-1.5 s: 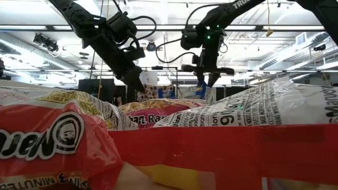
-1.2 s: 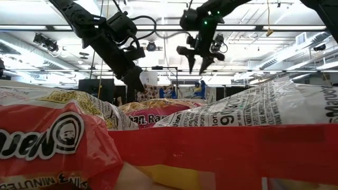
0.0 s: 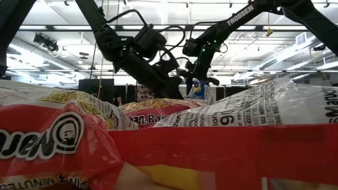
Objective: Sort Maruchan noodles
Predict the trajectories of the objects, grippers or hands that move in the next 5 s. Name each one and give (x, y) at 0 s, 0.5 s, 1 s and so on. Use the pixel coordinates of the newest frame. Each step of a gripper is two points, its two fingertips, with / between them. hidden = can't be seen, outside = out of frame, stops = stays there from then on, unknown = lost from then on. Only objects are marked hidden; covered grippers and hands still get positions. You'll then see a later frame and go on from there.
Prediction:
blue Maruchan noodle packet: (196, 94) (196, 95) (196, 95) (197, 96) (195, 97) (190, 99) (185, 101) (183, 101) (186, 100) (183, 99) (174, 97)
blue Maruchan noodle packet: hidden hidden hidden (178, 99) (178, 99) (177, 99) (176, 99) (176, 99) (178, 99) (174, 98) (161, 96)
white box: (183, 110) (185, 109) (188, 109) (190, 109) (191, 109) (191, 108) (192, 108) (192, 108) (193, 108) (191, 108) (182, 107)
robot's left gripper: (182, 105)/(186, 106) (178, 106)/(182, 107) (178, 105)/(182, 106) (176, 102)/(180, 103) (152, 95)/(156, 96) (155, 101)/(158, 102) (168, 107)/(169, 109) (161, 97)/(162, 99) (167, 101)/(170, 103) (171, 107)/(173, 109) (149, 96)/(150, 97)
robot's right gripper: (187, 94)/(195, 96) (194, 99)/(200, 99) (191, 98)/(196, 99) (203, 101)/(208, 101) (204, 79)/(210, 79) (208, 94)/(212, 94) (194, 96)/(198, 95) (210, 89)/(212, 88) (220, 109)/(222, 107) (206, 119)/(206, 116) (183, 115)/(184, 113)

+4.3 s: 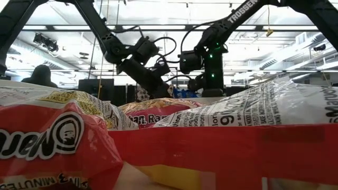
blue Maruchan noodle packet: (187, 100) (176, 97) (170, 97) (169, 97) (172, 97) (176, 97) (171, 96) stops
blue Maruchan noodle packet: (179, 99) (166, 96) (153, 96) (154, 96) (158, 96) (163, 96) (157, 95) stops
white box: (194, 108) (186, 107) (176, 107) (175, 107) (181, 107) (186, 107) (183, 106) stops
robot's left gripper: (173, 101)/(176, 103) (156, 102)/(157, 104) (137, 98)/(139, 100) (146, 113)/(148, 115) (151, 104)/(154, 105) (148, 104)/(151, 106) (153, 99)/(156, 99) (145, 80)/(147, 79) (148, 47)/(147, 42) outside (121, 6)/outside
robot's right gripper: (214, 119)/(215, 117) (188, 117)/(188, 114) (187, 112)/(187, 110) (181, 114)/(181, 111) (189, 114)/(189, 111) (203, 111)/(202, 110) (187, 105)/(188, 104) (197, 73)/(198, 73) outside outside outside

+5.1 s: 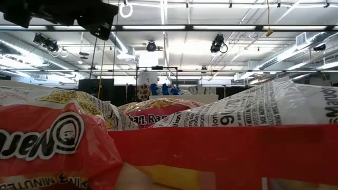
blue Maruchan noodle packet: hidden hidden hidden hidden hidden hidden (205, 62) (210, 72) (215, 82) (207, 90) (202, 94)
robot's left gripper: (116, 9)/outside (82, 9)/outside (77, 8)/outside (85, 11)/outside (118, 77)/(112, 75) (125, 87)/(124, 87) (126, 91)/(128, 89) (132, 84)/(135, 81) (130, 86)/(135, 85) (142, 103)/(145, 103) (151, 100)/(153, 99)
robot's right gripper: outside outside outside outside outside (241, 45)/(241, 45) (218, 50)/(218, 50) (223, 64)/(223, 64) (217, 71)/(217, 71) (202, 72)/(202, 72) (195, 94)/(195, 94)

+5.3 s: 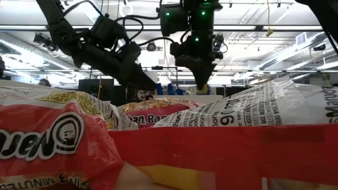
blue Maruchan noodle packet: (177, 96) (177, 96) (177, 96) (177, 96) (177, 96) (177, 96) (177, 96) (174, 96) (169, 97) hidden hidden
blue Maruchan noodle packet: (163, 96) (163, 96) (163, 96) (163, 96) (163, 96) (163, 96) (163, 96) (161, 96) (157, 97) stops
white box: (188, 107) (188, 107) (188, 107) (188, 107) (188, 107) (188, 107) (188, 107) (184, 107) (177, 108) hidden hidden
robot's left gripper: (155, 89)/(157, 87) (150, 60)/(150, 53) (141, 51)/(139, 41) (141, 46)/(142, 37) (153, 48)/(155, 39) (152, 48)/(155, 39) (153, 31)/(153, 19) (149, 66)/(154, 60) (131, 83)/(139, 80) (107, 99)/(116, 98) (80, 104)/(91, 106)
robot's right gripper: (202, 89)/(204, 88) (192, 83)/(197, 79) (225, 77)/(230, 77) (245, 90)/(245, 86) (203, 60)/(207, 61) (200, 67)/(202, 68) (240, 105)/(240, 105) (196, 114)/(200, 115) (172, 104)/(176, 106) (147, 109)/(152, 112) (141, 106)/(145, 110)

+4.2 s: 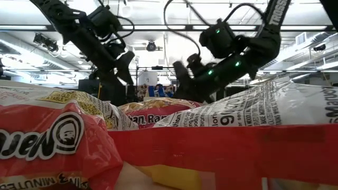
yellow-green lime chili noodle packet: hidden hidden hidden hidden hidden (85, 92) (90, 53) (144, 0) hidden hidden (202, 26)
red Maruchan noodle packet: (55, 141) (55, 141) (55, 141) (54, 142) (49, 142) (44, 142) stops
robot's left gripper: (125, 88)/(134, 86) (88, 104)/(99, 104) (73, 104)/(80, 108) (64, 114)/(67, 119) (68, 115)/(69, 116) (75, 76)/(76, 76) (69, 46)/(69, 45) outside outside outside (160, 2)/outside
robot's right gripper: (166, 105)/(171, 108) (148, 106)/(152, 109) (137, 112)/(143, 116) (141, 123)/(152, 130) (161, 116)/(168, 122) (199, 108)/(199, 111) (192, 89)/(194, 96) outside/(177, 10) outside outside (212, 39)/(211, 43)

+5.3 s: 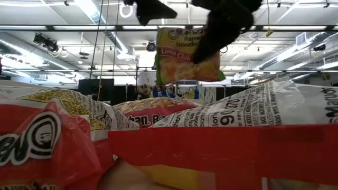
yellow-green lime chili noodle packet: (188, 55) (181, 48) (163, 52) (91, 56) (42, 63) (59, 83) (83, 98) hidden hidden hidden hidden
white box: (24, 103) (24, 103) (24, 103) (24, 103) (24, 103) (42, 103) (64, 104) (64, 106) (59, 107) (54, 107) (54, 107)
robot's left gripper: (177, 15)/outside (185, 47)/(184, 40) (182, 47)/(179, 44) (101, 55)/(93, 53) (45, 55)/(39, 54) (65, 85)/(56, 86) (96, 96)/(92, 97) (84, 99)/(85, 102) (83, 90)/(83, 98) (76, 88)/(84, 92) (51, 92)/(64, 94)
robot's right gripper: (194, 61)/(193, 61) (182, 50)/(182, 52) (180, 46)/(181, 49) (194, 29)/(196, 37) (202, 9)/(205, 22) (204, 8)/(205, 23) (207, 9)/(206, 24) (212, 7)/(209, 24) (216, 3)/(214, 24) (214, 10)/(212, 31) outside/(226, 23)

